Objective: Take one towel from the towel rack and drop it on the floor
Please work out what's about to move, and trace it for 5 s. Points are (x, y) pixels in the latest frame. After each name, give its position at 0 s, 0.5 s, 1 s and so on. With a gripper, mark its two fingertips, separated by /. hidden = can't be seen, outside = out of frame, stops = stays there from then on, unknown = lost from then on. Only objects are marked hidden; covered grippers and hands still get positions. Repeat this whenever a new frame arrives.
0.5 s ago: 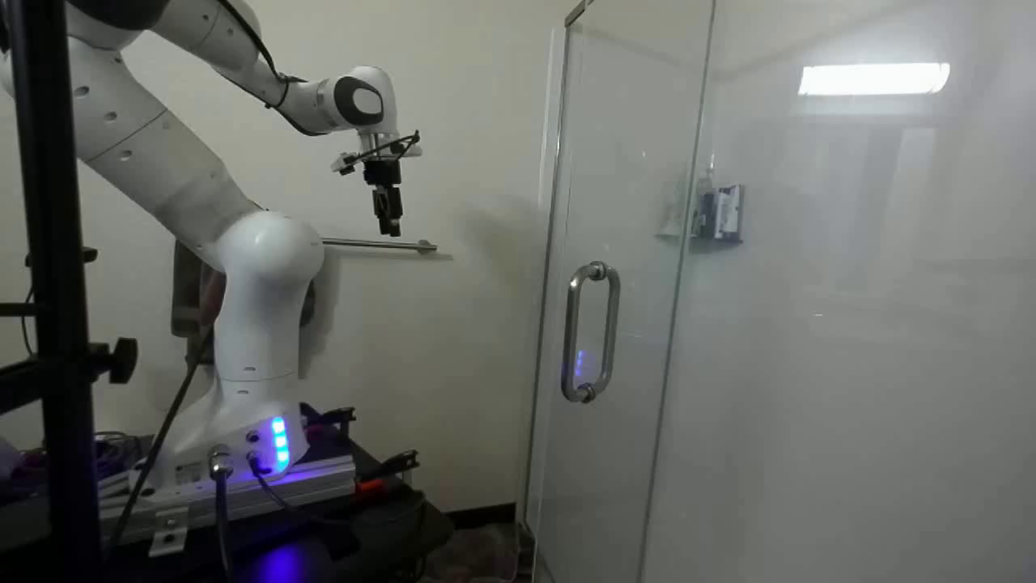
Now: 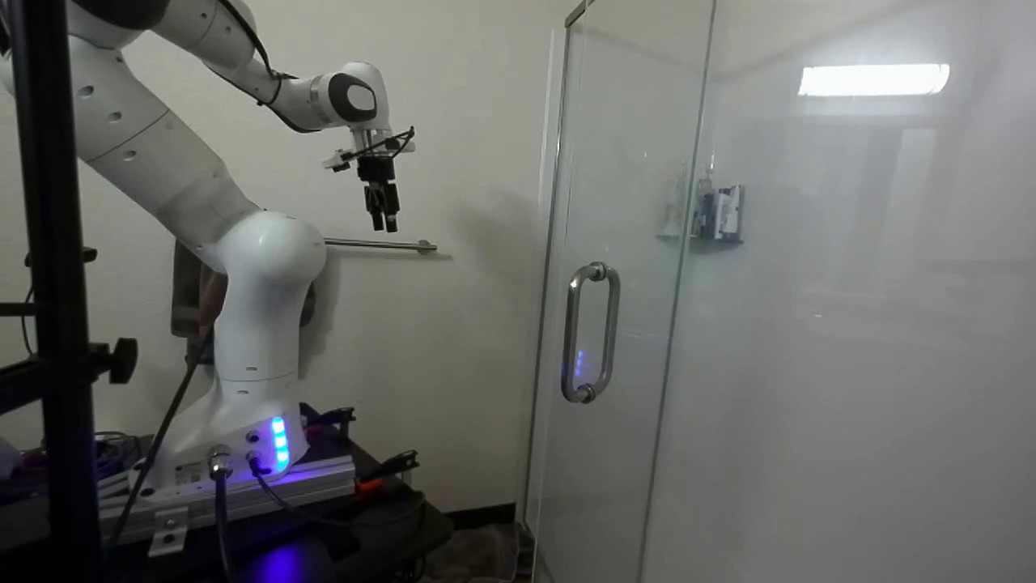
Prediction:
gripper: (394, 232)/(381, 230) (386, 234)/(368, 233) (344, 226)/(317, 228) (346, 219)/(317, 223) (314, 214)/(281, 216) (302, 209)/(267, 210) (268, 219)/(231, 215) (256, 224)/(219, 219) (258, 230)/(221, 222) (250, 232)/(226, 228) (243, 231)/(239, 230)

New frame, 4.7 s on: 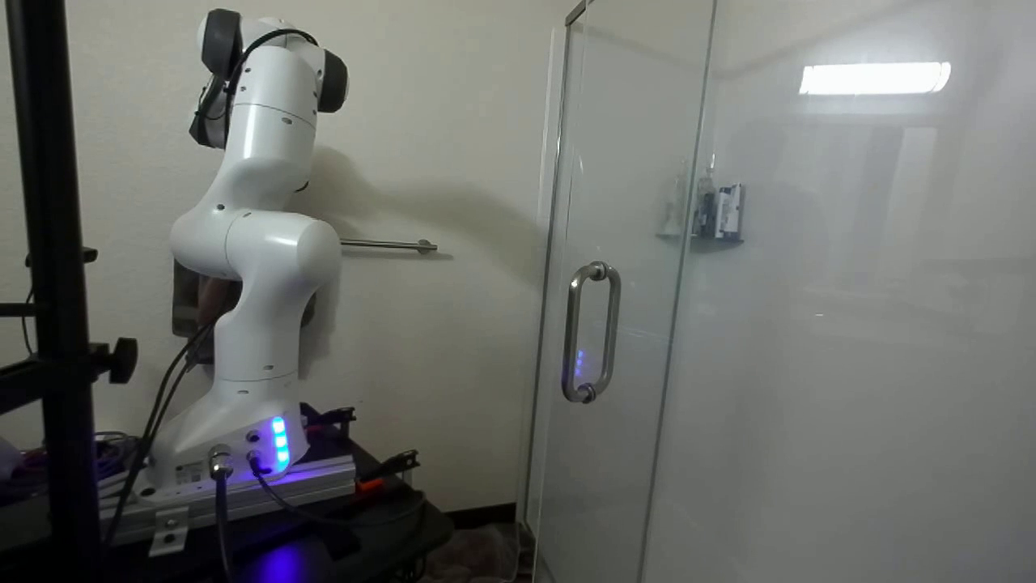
brown towel: (256, 288) (263, 265) (270, 242) (277, 217) (270, 186) (303, 174) (356, 184) (410, 203) (408, 239) (369, 276) (359, 312)
gripper: (246, 233)/(232, 230) (248, 225)/(244, 224) (258, 182)/(255, 182) (266, 137)/(263, 137) (255, 96)/(253, 97) (279, 66)/(279, 68) (315, 94)/(314, 97) (386, 120)/(384, 122) (398, 166)/(396, 165) (375, 199)/(374, 197) (377, 240)/(376, 239)

